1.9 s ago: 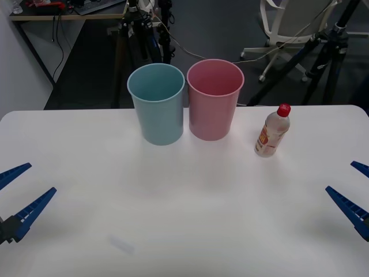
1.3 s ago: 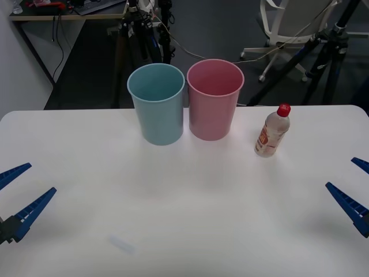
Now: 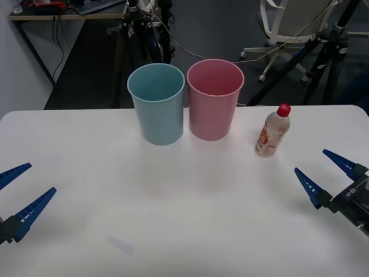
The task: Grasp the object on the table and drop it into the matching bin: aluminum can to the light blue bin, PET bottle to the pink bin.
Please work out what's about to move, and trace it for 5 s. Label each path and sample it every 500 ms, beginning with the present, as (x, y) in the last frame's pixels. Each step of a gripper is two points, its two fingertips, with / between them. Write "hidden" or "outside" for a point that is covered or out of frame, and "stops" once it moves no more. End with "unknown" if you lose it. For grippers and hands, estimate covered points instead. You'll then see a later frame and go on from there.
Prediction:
clear PET bottle with red cap: (273, 132) (273, 132) (273, 132) (273, 132) (273, 132) (272, 132) (273, 133) (282, 137) (291, 137) (295, 124) (294, 95)
robot's right gripper: (299, 171)/(325, 154) (286, 156)/(311, 143) (275, 147)/(300, 137) (262, 142)/(287, 132) (253, 135)/(279, 125) (255, 132)/(274, 125) (264, 130)/(270, 127) (271, 134)/(278, 131) (280, 138)/(286, 134) (283, 128)/(289, 124) (279, 99)/(285, 94)

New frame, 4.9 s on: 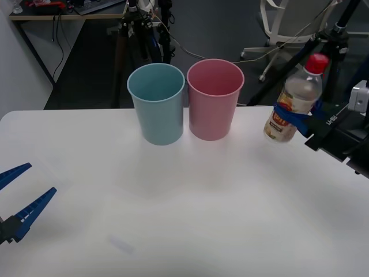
clear PET bottle with red cap: (296, 99) (285, 67) (261, 35) (245, 22) (229, 27) (226, 28) (211, 96) (211, 96) (217, 97) (216, 97) (213, 96)
robot's right gripper: (280, 103)/(286, 99) (270, 71)/(276, 67) (247, 40)/(253, 37) (234, 24)/(240, 23) (217, 29)/(224, 28) (214, 31)/(223, 29) (203, 32)/(231, 25) (203, 32)/(232, 24) (223, 33)/(253, 24) (249, 43)/(281, 31) (261, 61)/(292, 49)

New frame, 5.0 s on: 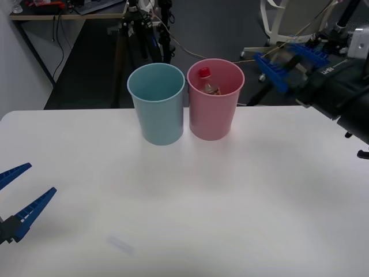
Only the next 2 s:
robot's right gripper: (261, 61)/(292, 49) (277, 93)/(304, 83) (282, 130)/(311, 117) (288, 147)/(314, 129) (292, 154)/(318, 137)

